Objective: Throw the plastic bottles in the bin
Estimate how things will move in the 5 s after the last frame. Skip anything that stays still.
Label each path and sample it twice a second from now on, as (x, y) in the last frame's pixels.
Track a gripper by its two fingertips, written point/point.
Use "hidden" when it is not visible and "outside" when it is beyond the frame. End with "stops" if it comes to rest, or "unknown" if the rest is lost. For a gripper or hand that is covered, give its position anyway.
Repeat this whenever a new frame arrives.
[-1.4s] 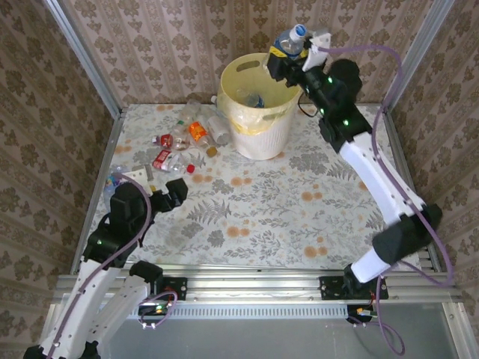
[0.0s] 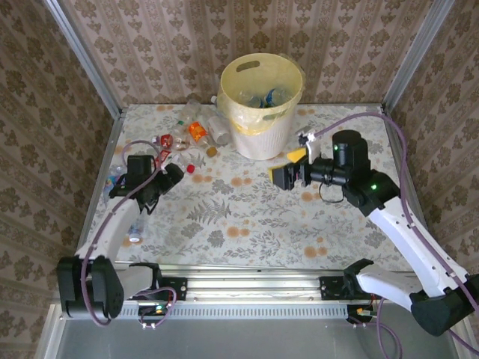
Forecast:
large red-label bottle with red cap: (171, 162) (172, 162) (172, 162) (172, 162) (174, 149) (161, 126) (127, 87) hidden hidden hidden hidden
robot's left gripper: (159, 191)/(178, 174) (165, 175)/(171, 160) (164, 167)/(168, 155) (166, 162)/(167, 159) (166, 148)/(167, 146) (153, 126)/(155, 126) (118, 94)/(120, 94) (207, 40)/(226, 40) (120, 72)/(148, 64) (102, 169)/(124, 146) (116, 215)/(130, 189)
robot's right gripper: (269, 169)/(287, 156) (275, 191)/(292, 176) (278, 194)/(295, 178) (277, 195)/(294, 180) (273, 190)/(290, 176) (270, 186)/(287, 173) (274, 186)/(291, 172) stops

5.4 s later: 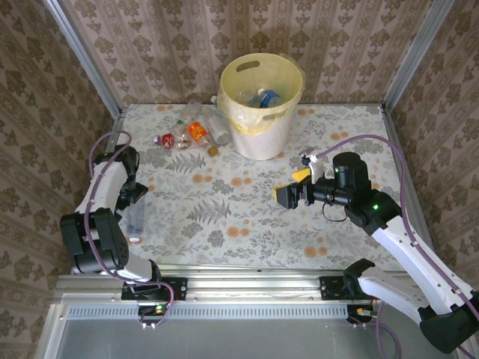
clear bottle with lilac label: (135, 213) (139, 209) (143, 206) (150, 202) (160, 192) (170, 171) (192, 162) (222, 161) (246, 164) (257, 170) (263, 171)
robot's left gripper: (116, 221)/(135, 201) (120, 216)/(143, 203) (132, 216)/(152, 204) (143, 211)/(157, 201) (160, 200)/(171, 193) (167, 173)/(178, 169) (189, 160)/(200, 161) (222, 162)/(232, 169) (242, 166)/(250, 176) (253, 173)/(260, 183) (258, 174)/(265, 184)
robot's right gripper: (274, 189)/(292, 176) (274, 189)/(292, 176) (274, 189)/(292, 176) (274, 191)/(292, 177) (274, 192)/(292, 179) (274, 193)/(292, 181) (273, 192)/(292, 182) (272, 186)/(290, 175) (273, 176)/(288, 166) (270, 167)/(284, 159) (264, 171)/(276, 164)

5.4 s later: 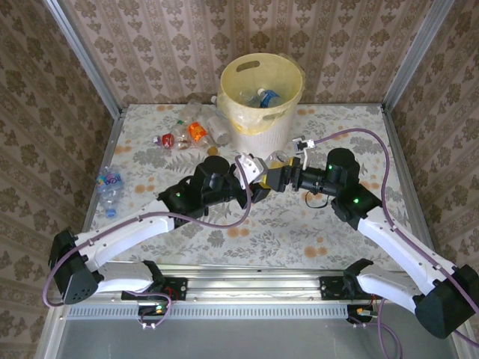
clear bottle with lilac label: (268, 171) (271, 172) (272, 172) (277, 179) (289, 159) (303, 132) (320, 95) (336, 67) (301, 57) (252, 99) (252, 99)
robot's left gripper: (265, 174)/(271, 185) (268, 175)/(275, 186) (267, 174)/(277, 188) (248, 162)/(268, 187) (182, 159)/(212, 171) (164, 167)/(195, 174) (155, 171)/(187, 176) (150, 174)/(182, 177) (146, 175)/(179, 177) (133, 179)/(167, 176) (115, 191)/(148, 181)
robot's right gripper: (261, 171)/(272, 164) (261, 171)/(270, 165) (263, 169)/(270, 165) (268, 171)/(277, 168) (288, 155)/(300, 151) (296, 125)/(310, 120) (311, 89)/(328, 80) (343, 68)/(364, 55) (280, 34)/(304, 25) (276, 59)/(304, 55) (279, 81)/(305, 74)

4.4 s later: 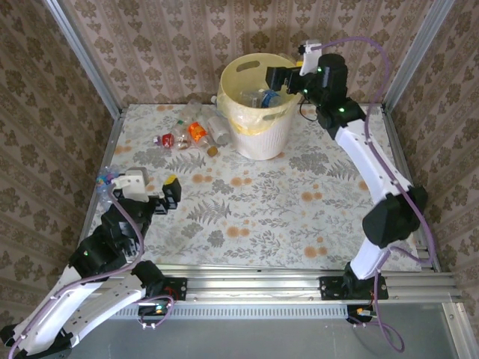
colourful-label bottle with blue cap: (109, 191) (109, 191) (109, 191) hidden (109, 190) (110, 189) (113, 187) (127, 183) (150, 183) (169, 184) (192, 176)
robot's left gripper: (139, 177)/(172, 176) (116, 189)/(150, 180) (110, 201)/(141, 186) (101, 204)/(131, 193) (92, 200)/(120, 190) (93, 191)/(119, 181) (104, 190)/(121, 183) (122, 180)/(132, 177) (152, 178)/(157, 177) (158, 183)/(163, 182) (179, 175)/(183, 175)
robot's right gripper: (270, 67)/(297, 64) (281, 73)/(308, 66) (281, 103)/(305, 92) (283, 132)/(306, 120) (284, 145)/(306, 131) (284, 147)/(305, 133) (284, 148)/(305, 135) (284, 150)/(304, 136) stops

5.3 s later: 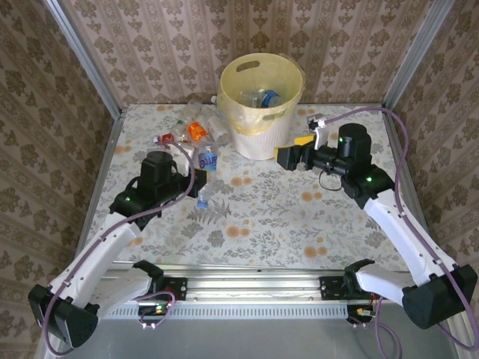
colourful-label bottle with blue cap: (207, 171) (231, 174) (240, 175) (243, 173) (246, 170) (276, 136) (312, 95) (334, 96) (336, 163) (338, 230) (333, 246)
robot's left gripper: (203, 171)/(205, 172) (230, 173)/(232, 174) (237, 175)/(239, 176) (239, 174)/(240, 175) (229, 166)/(248, 182) (199, 173)/(224, 188) (193, 179)/(218, 191) (188, 177)/(214, 189) (177, 180)/(205, 188) (182, 180)/(209, 186) (220, 185)/(244, 194)
robot's right gripper: (275, 149)/(294, 141) (254, 148)/(270, 146) (238, 150)/(254, 150) (235, 154)/(250, 154) (239, 152)/(250, 151) (267, 124)/(279, 118) (310, 82)/(327, 71) (326, 66)/(348, 54) (269, 59)/(299, 51) (288, 96)/(317, 91) (298, 153)/(323, 158)

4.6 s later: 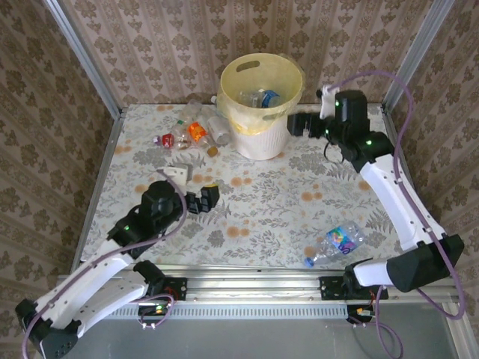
colourful-label bottle with blue cap: (338, 243) (332, 246) (325, 250) (319, 253) (318, 252) (313, 243) (297, 198) (282, 149) (279, 86) (267, 62) (258, 61)
robot's left gripper: (189, 180)/(215, 185) (225, 187)/(248, 197) (243, 202)/(263, 218) (216, 192)/(237, 207) (209, 195)/(230, 209) (204, 196)/(226, 209) (199, 197)/(221, 210) (192, 192)/(216, 203) (184, 189)/(210, 198) (173, 185)/(200, 190) (178, 183)/(205, 189)
robot's right gripper: (292, 117)/(320, 115) (299, 162)/(324, 167) (289, 217)/(317, 215) (302, 244)/(331, 239) (300, 252)/(328, 244) (303, 245)/(323, 239) (295, 226)/(309, 222) (272, 154)/(286, 148) (286, 69)/(303, 60) (274, 17)/(295, 12) (265, 69)/(295, 64)

